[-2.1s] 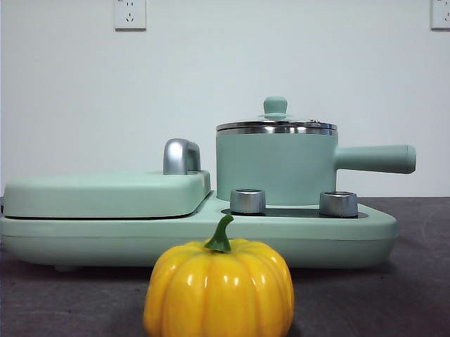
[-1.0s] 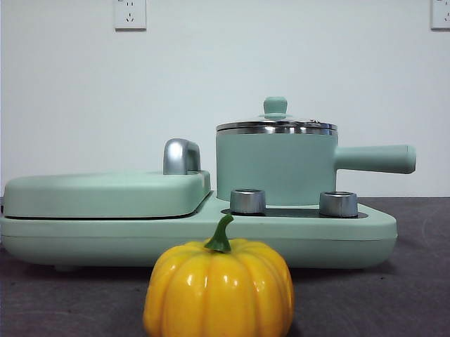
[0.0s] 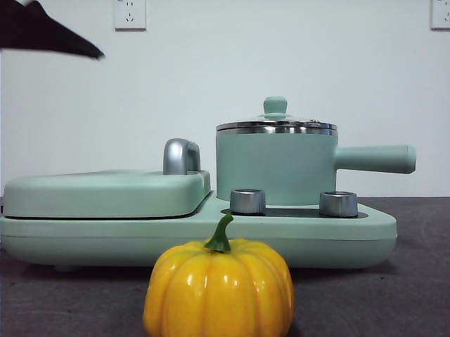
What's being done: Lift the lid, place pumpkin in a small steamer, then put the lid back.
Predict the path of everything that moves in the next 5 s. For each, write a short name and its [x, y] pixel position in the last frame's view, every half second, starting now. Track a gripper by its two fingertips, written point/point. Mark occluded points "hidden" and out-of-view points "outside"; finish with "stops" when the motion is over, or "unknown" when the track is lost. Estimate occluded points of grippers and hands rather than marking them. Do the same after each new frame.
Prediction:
glass lid with green knob: [276, 119] [276, 119] [276, 119] [276, 119] [277, 118] [275, 106] [248, 57] [184, 18] [126, 0] [91, 0] [54, 0]
left gripper: [103, 56]/[144, 0] [175, 72]/[222, 14] [232, 85]/[284, 55] [253, 104]/[301, 91] [264, 114]/[302, 111] [264, 101]/[292, 99] [235, 46]/[268, 41] [183, 10]/[218, 6] outside outside outside
right gripper: outside outside outside outside outside outside outside outside [345, 55]/[421, 122] [174, 120]/[274, 173] [161, 251]/[273, 251]

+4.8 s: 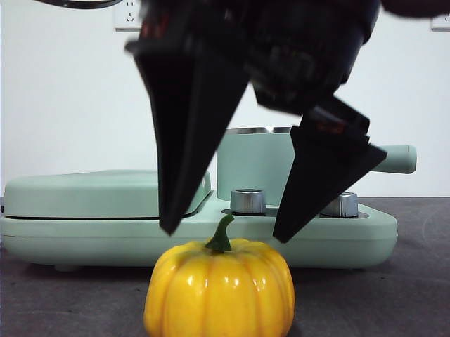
glass lid with green knob: [65, 0] [37, 0] stops
yellow toy pumpkin: [219, 291] [219, 291] [217, 291] [214, 293] [212, 201] [241, 90] [261, 107] [270, 136] hidden hidden hidden
right gripper: [169, 233]/[279, 240] [148, 282]/[264, 270] [145, 320]/[269, 288] [145, 334]/[266, 292] [148, 216]/[265, 204] [198, 96]/[280, 107] [228, 120]/[289, 122] [242, 150]/[293, 149] [244, 169]/[293, 168] [238, 175]/[287, 175] [234, 174]/[285, 176]

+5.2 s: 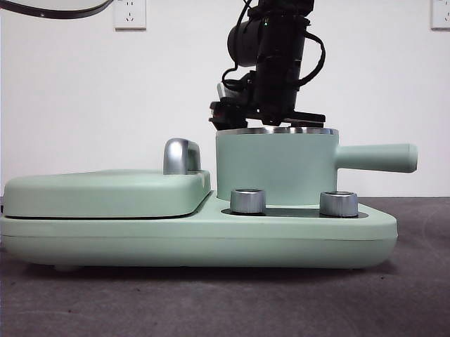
glass lid with green knob: [37, 0] [37, 0] [38, 0] [60, 0] [96, 0] [175, 36] [244, 88] [253, 103] [269, 104] [276, 114] [278, 119]
left gripper: outside outside outside outside outside [162, 26]/[198, 20] [230, 77]/[264, 70] [241, 92]/[273, 89] [257, 94]/[288, 92] [265, 107]/[295, 106] [267, 114]/[297, 112]
right gripper: [233, 173]/[285, 176] [233, 142]/[288, 147] [227, 94]/[285, 103] [271, 51]/[333, 58] [403, 20]/[449, 28] outside outside outside outside outside outside

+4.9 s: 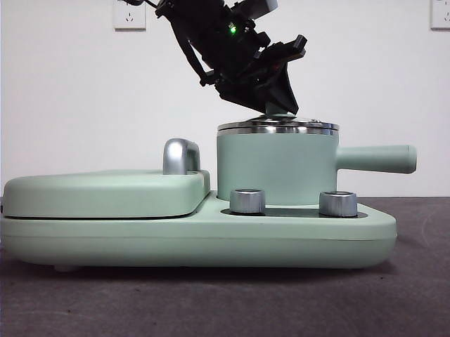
left gripper: [267, 114]/[297, 112] [267, 114]/[297, 112] [264, 112]/[294, 111] [228, 71]/[271, 56] outside outside outside outside outside outside outside

